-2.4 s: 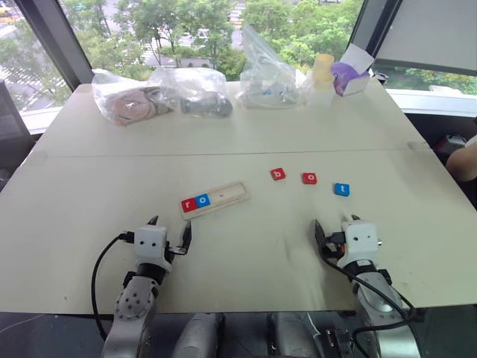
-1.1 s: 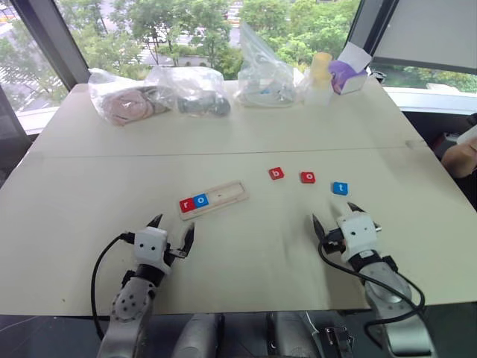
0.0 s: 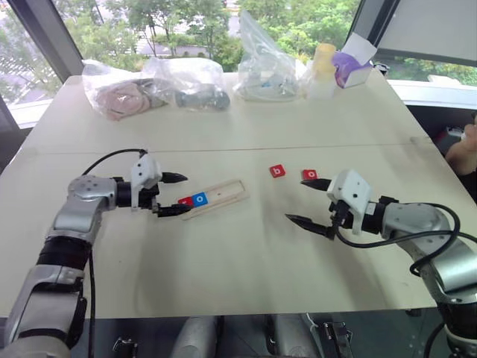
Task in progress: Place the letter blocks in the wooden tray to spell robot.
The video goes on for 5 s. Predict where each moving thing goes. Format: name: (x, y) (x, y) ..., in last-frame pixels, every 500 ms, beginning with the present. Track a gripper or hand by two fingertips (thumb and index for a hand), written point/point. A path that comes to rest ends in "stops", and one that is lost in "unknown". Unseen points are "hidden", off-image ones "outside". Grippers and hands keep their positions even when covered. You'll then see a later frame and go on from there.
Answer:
wooden tray: (213, 199) (214, 199) (213, 198) (213, 201) (225, 216) (242, 233) (255, 248) (254, 248) (252, 248) stops
red letter r block: (186, 203) (186, 203) (186, 203) (189, 204) (201, 216) (215, 231) (227, 244) (225, 244) (224, 245) (221, 245) (220, 245)
blue letter o block: (200, 199) (200, 199) (200, 198) (205, 199) (220, 213) (236, 230) (250, 244) (248, 244) (246, 244) (244, 244) (243, 244)
left gripper: (188, 178)/(192, 208) (193, 188)/(199, 216) (192, 191)/(199, 219) (189, 195)/(196, 219) (201, 206)/(206, 232) (218, 220)/(220, 248) (231, 231)/(230, 263) (215, 218)/(218, 249) (198, 205)/(206, 235) (186, 193)/(198, 223) (186, 190)/(200, 219)
right gripper: (285, 215)/(300, 182) (284, 218)/(301, 185) (284, 218)/(301, 185) (285, 218)/(301, 186) (284, 219)/(301, 186) (284, 219)/(301, 186) (284, 219)/(301, 186) (274, 202)/(293, 175) (264, 186)/(284, 164) (258, 174)/(277, 158) (262, 175)/(275, 165)
human hand: (467, 128)/(476, 119) (464, 136)/(473, 124) (457, 129)/(465, 118) (445, 124)/(452, 112) (448, 123)/(455, 111) (454, 123)/(462, 111) (456, 124)/(462, 112) (455, 122)/(461, 111) (453, 121)/(459, 109) (452, 119)/(458, 107) (450, 119)/(456, 107)

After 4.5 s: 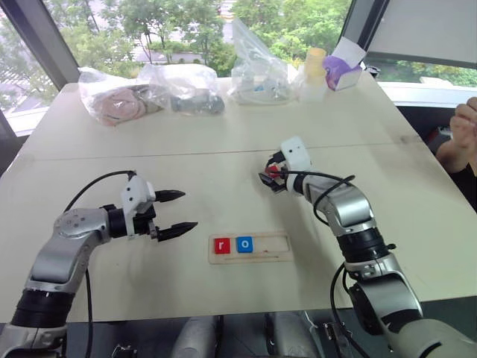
red letter b block: (272, 172) (270, 172) (303, 208) (327, 236) (328, 236) (328, 236) (316, 236) (286, 236) (267, 240) (265, 243) (265, 243)
left gripper: (186, 193)/(198, 223) (186, 190)/(200, 219) (192, 190)/(206, 218) (198, 189)/(210, 217) (201, 187)/(213, 217) (201, 196)/(211, 228) (202, 205)/(209, 239) stops
right gripper: (258, 174)/(277, 158) (262, 175)/(275, 165) (296, 211)/(308, 201) (320, 239)/(334, 225) (323, 246)/(334, 213) (327, 250)/(329, 220) (314, 245)/(314, 227) (285, 245)/(286, 227) (268, 249)/(268, 232) (266, 253)/(267, 234) (265, 252)/(266, 233)
human hand: (452, 119)/(458, 107) (450, 119)/(456, 107) (451, 121)/(458, 110) (450, 124)/(458, 114) (450, 126)/(459, 118) (451, 130)/(459, 120) (452, 132)/(460, 122) (454, 134)/(462, 123) (455, 134)/(464, 123) outside outside

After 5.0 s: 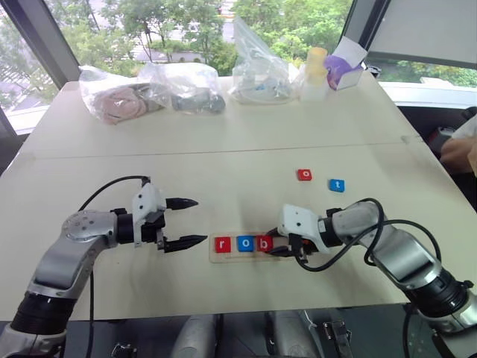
red letter o block: (305, 175) (305, 175) (303, 175) (302, 174) (304, 179) (317, 206) (326, 230) (326, 230) (328, 230) (311, 235) (295, 240)
left gripper: (199, 203)/(208, 236) (199, 203)/(208, 236) (203, 202)/(212, 236) (205, 196)/(214, 230) (208, 189)/(218, 223) (212, 187)/(222, 222) (216, 185)/(225, 219) (220, 186)/(228, 220) stops
right gripper: (265, 252)/(266, 233) (263, 262)/(262, 227) (289, 164)/(317, 145) (289, 171)/(312, 158) (292, 181)/(311, 171) (304, 203)/(326, 197) (309, 222)/(341, 213) (331, 244)/(344, 213) (322, 245)/(332, 216) (307, 248)/(314, 223) (292, 251)/(297, 229)
human hand: outside outside outside outside (462, 148)/(473, 136) (459, 143)/(469, 140) (456, 139)/(465, 143) stops

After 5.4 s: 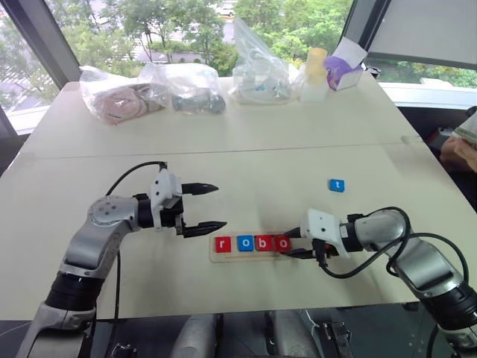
red letter b block: (263, 242) (263, 242) (263, 242) (265, 242) (266, 243) (266, 243) (266, 243) (264, 243) (262, 243) (261, 243) (253, 243)
red letter o block: (282, 243) (282, 242) (282, 242) (283, 242) (284, 242) (284, 242) (284, 242) (281, 242) (278, 242) (276, 242) (269, 243)
left gripper: (219, 188)/(227, 223) (219, 188)/(227, 223) (222, 192)/(230, 225) (230, 185)/(235, 217) (227, 186)/(234, 218) (225, 186)/(233, 219) (224, 187)/(232, 219) (222, 189)/(231, 221) (220, 190)/(230, 222) stops
right gripper: (280, 253)/(283, 234) (278, 259)/(279, 223) (288, 245)/(289, 210) (295, 234)/(308, 204) (294, 237)/(307, 206) (293, 240)/(306, 209) (292, 243)/(305, 212) (291, 241)/(303, 209) (289, 239)/(301, 207) (289, 238)/(301, 207) (277, 248)/(287, 215)
human hand: (456, 140)/(461, 143) (456, 140)/(461, 143) (458, 140)/(462, 143) (461, 143)/(467, 146) (463, 145)/(468, 148) (465, 146)/(470, 149) stops

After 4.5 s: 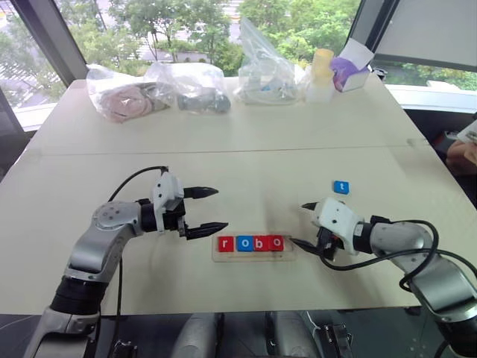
wooden tray: (254, 246) (253, 246) (248, 245) stops
red letter r block: (226, 244) (222, 242) (218, 241) stops
blue letter o block: (244, 243) (238, 242) (233, 242) stops
red letter b block: (261, 243) (253, 243) (249, 242) stops
red letter o block: (276, 242) (269, 243) (264, 242) stops
blue letter t block: (341, 187) (341, 187) hidden (340, 186) (339, 186) (337, 196) (327, 226) (321, 245) (322, 245) (322, 245) (307, 240)
left gripper: (219, 192)/(229, 224) (218, 190)/(228, 223) (221, 184)/(232, 217) (224, 181)/(236, 214) (224, 183)/(236, 215) (224, 184)/(235, 217) (225, 186)/(235, 218) (225, 186)/(234, 219) (222, 186)/(233, 219) stops
right gripper: (289, 238)/(301, 207) (277, 248)/(287, 215) (292, 226)/(306, 194) (316, 196)/(341, 180) (329, 184)/(353, 179) (326, 197)/(346, 189) (310, 228)/(335, 213) (306, 251)/(332, 227) (322, 260)/(328, 227) (321, 259)/(320, 231) (308, 250)/(308, 230)
human hand: (466, 147)/(470, 151) (467, 147)/(471, 151) (466, 147)/(470, 151) (460, 145)/(466, 143) (447, 134)/(448, 124) (443, 124)/(437, 110) (460, 124)/(442, 112) (470, 125)/(446, 113) (460, 130)/(438, 117) (444, 135)/(425, 124) (437, 136)/(418, 128)

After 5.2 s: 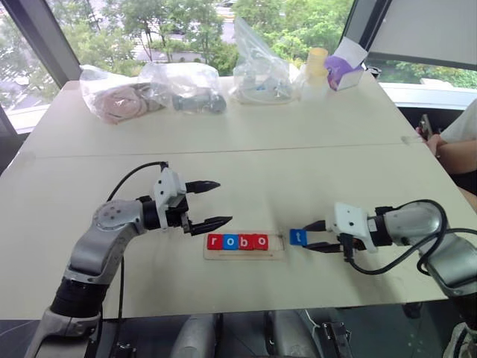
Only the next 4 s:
blue letter t block: (298, 237) (279, 242) (279, 244) (281, 244) (280, 244) (279, 243) (279, 243) stops
left gripper: (221, 184)/(233, 217) (221, 183)/(233, 216) (221, 185)/(233, 217) (221, 186)/(233, 219) (221, 186)/(233, 218) (220, 185)/(233, 217) (220, 186)/(233, 218) (221, 186)/(234, 219) (210, 195)/(222, 227)
right gripper: (302, 246)/(303, 228) (282, 251)/(283, 234) (283, 253)/(284, 236) (284, 253)/(285, 236) (283, 254)/(285, 234) (284, 257)/(284, 224) (288, 248)/(291, 213) (284, 245)/(286, 210) (300, 248)/(306, 210)

